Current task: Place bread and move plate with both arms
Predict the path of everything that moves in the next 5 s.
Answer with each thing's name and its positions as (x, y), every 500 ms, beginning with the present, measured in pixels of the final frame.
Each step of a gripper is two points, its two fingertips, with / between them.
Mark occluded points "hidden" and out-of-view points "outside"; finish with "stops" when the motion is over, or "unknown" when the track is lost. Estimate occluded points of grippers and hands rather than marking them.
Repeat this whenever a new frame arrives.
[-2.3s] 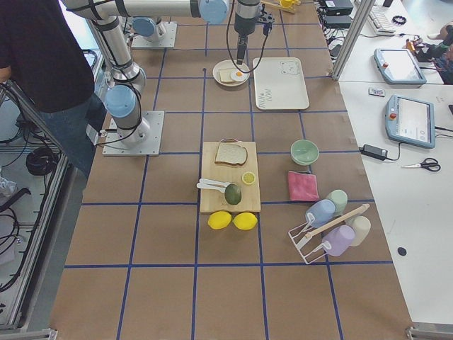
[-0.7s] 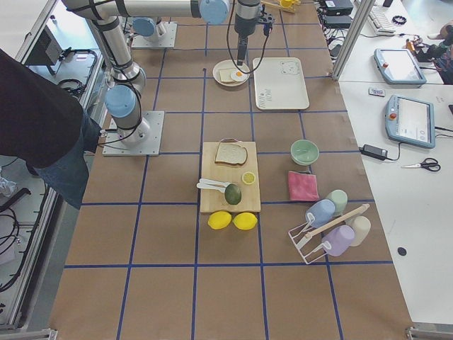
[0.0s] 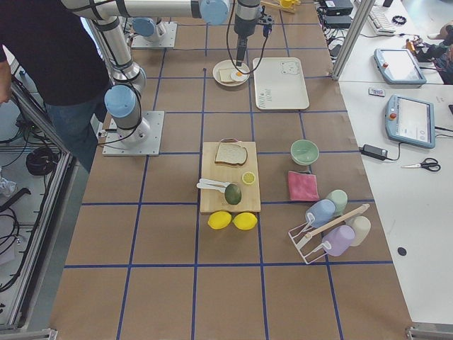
robot's right gripper: (240, 51)/(239, 65) (240, 52)/(238, 66) (239, 53)/(237, 67) (239, 53)/(237, 68) (243, 58)/(239, 73) (247, 89)/(240, 103) (251, 115)/(243, 129) (254, 133)/(245, 146) (250, 141)/(242, 151) (248, 145)/(240, 154) (244, 149)/(240, 154)

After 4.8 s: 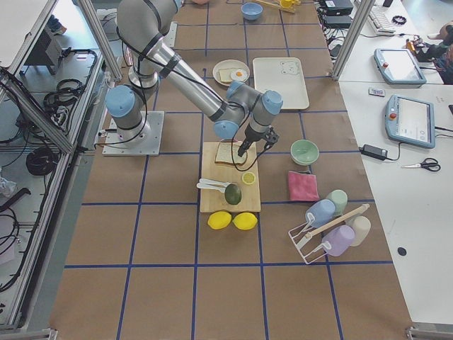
loose bread slice: (231, 154) (230, 155) (230, 156) (229, 156) (230, 148) (230, 138) (231, 127) (233, 111) (234, 90) (231, 68) (229, 63)
robot's right gripper: (246, 147)/(239, 155) (243, 149)/(240, 153) (240, 148)/(239, 149) (240, 146)/(240, 146) (241, 139)/(241, 139) (235, 126)/(235, 127) (234, 115)/(233, 115) (236, 97)/(236, 97) (238, 72)/(238, 72) (236, 50)/(236, 50) (229, 43)/(229, 43)

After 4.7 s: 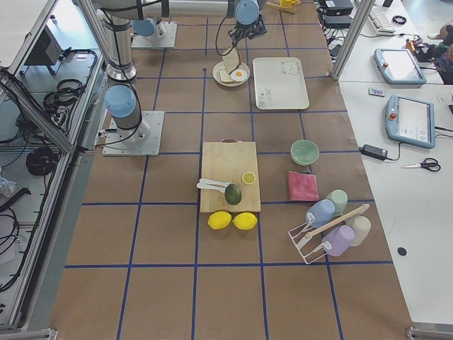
loose bread slice: (231, 61) (228, 64) (225, 67) (227, 68) (230, 68) (232, 69) (236, 69) stops
robot's right gripper: (234, 46)/(234, 46) (228, 44)/(228, 44) (227, 50)/(227, 50) (230, 57)/(230, 57) (235, 56)/(235, 56) (240, 56)/(240, 56) (242, 57)/(238, 59) (251, 49)/(240, 58) (261, 56)/(254, 68) (251, 60)/(248, 73) (240, 55)/(238, 68)

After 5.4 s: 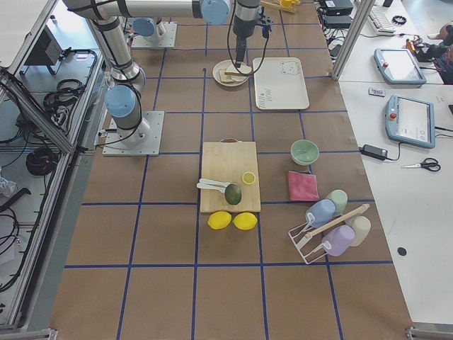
loose bread slice: (239, 70) (239, 70) (239, 70) (239, 70) (239, 70) (239, 70) (239, 70) (239, 69) (241, 68) (245, 68) (254, 65)
white plate with bread and fried egg: (231, 73) (231, 73) (231, 73) (231, 73) (231, 73) (231, 73) (231, 73) (231, 72) (234, 72) (237, 71) (246, 68)
robot's left gripper: outside outside (243, 0)/(248, 8) (239, 27)/(244, 35) (230, 43)/(234, 51) (228, 49)/(231, 57) (229, 55)/(232, 62) (230, 61)/(231, 63) (231, 62)/(231, 63) (235, 59)/(235, 60) (240, 54)/(240, 54)

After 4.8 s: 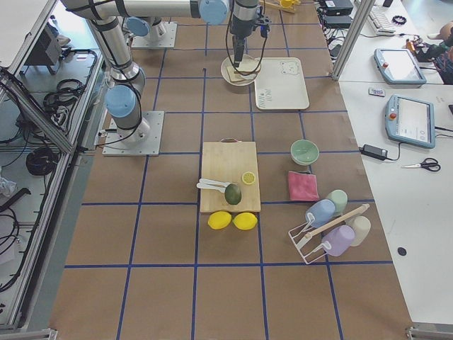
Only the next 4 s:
loose bread slice: (247, 67) (265, 63) (279, 62) (285, 70) (288, 74) stops
white plate with bread and fried egg: (239, 70) (257, 66) (271, 66) (278, 74) (281, 78) stops
robot's left gripper: (237, 57)/(237, 57) (250, 49)/(250, 49) (270, 55)/(271, 55) (275, 63)/(276, 64) (276, 63)/(277, 64) (273, 40)/(277, 46) outside/(262, 9) outside outside

